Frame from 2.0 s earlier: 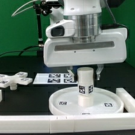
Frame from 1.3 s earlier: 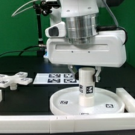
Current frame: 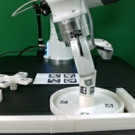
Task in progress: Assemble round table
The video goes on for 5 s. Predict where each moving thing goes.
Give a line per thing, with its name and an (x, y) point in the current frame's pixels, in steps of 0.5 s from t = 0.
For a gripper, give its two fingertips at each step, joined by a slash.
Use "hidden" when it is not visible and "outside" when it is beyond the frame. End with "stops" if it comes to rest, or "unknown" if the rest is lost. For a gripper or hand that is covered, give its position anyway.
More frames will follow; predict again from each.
gripper: (87, 78)/(89, 84) (83, 78)/(91, 85) (78, 79)/(97, 82) (77, 80)/(101, 79) (76, 83)/(101, 78) (81, 84)/(102, 77) (81, 85)/(97, 77) (85, 86)/(93, 77) (89, 86)/(88, 78) (90, 86)/(84, 78) (89, 85)/(85, 79)

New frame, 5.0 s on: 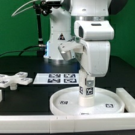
gripper: (89, 85)/(85, 79) (88, 85)/(86, 79) (84, 85)/(87, 79) (81, 84)/(89, 80) (79, 84)/(93, 81) (79, 83)/(94, 82) (78, 82)/(93, 83) (80, 82)/(93, 84) (82, 81)/(91, 84) (86, 80)/(89, 85) (88, 80)/(88, 85)

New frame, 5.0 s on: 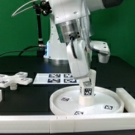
gripper: (88, 80)/(88, 85) (87, 78)/(95, 85) (82, 80)/(99, 84) (79, 82)/(103, 81) (77, 84)/(102, 80) (79, 85)/(102, 79) (78, 86)/(96, 79) (81, 88)/(91, 80) (88, 88)/(87, 80) (94, 87)/(85, 80) (94, 87)/(84, 80)

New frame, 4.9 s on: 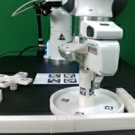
gripper: (94, 87)/(84, 80) (90, 86)/(84, 81) (87, 86)/(85, 81) (83, 86)/(88, 81) (81, 85)/(91, 81) (80, 84)/(94, 82) (79, 84)/(94, 83) (79, 83)/(94, 84) (81, 82)/(93, 84) (83, 82)/(93, 85) (86, 81)/(90, 86)

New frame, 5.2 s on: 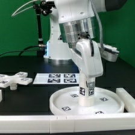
gripper: (86, 81)/(90, 86) (94, 78)/(107, 85) (94, 72)/(109, 76) (87, 77)/(108, 78) (80, 78)/(103, 78) (53, 76)/(74, 74) (50, 76)/(72, 74) (17, 72)/(38, 69) (11, 71)/(32, 68) (4, 73)/(25, 71) (3, 75)/(24, 73)

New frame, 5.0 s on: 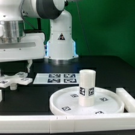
white cross-shaped table base: (13, 80) (13, 80) (13, 80) (13, 80) (13, 80) (15, 80) (19, 78) (29, 75) (38, 76) (45, 72) (65, 61)
gripper: (3, 75)/(24, 73) (2, 76)/(23, 74) (2, 78)/(23, 76) (3, 80)/(23, 77) (3, 80)/(23, 78) (6, 80)/(20, 79) (10, 79)/(24, 77) (31, 72)/(45, 70) (30, 76)/(44, 74) (42, 69)/(56, 67) (57, 60)/(72, 58)

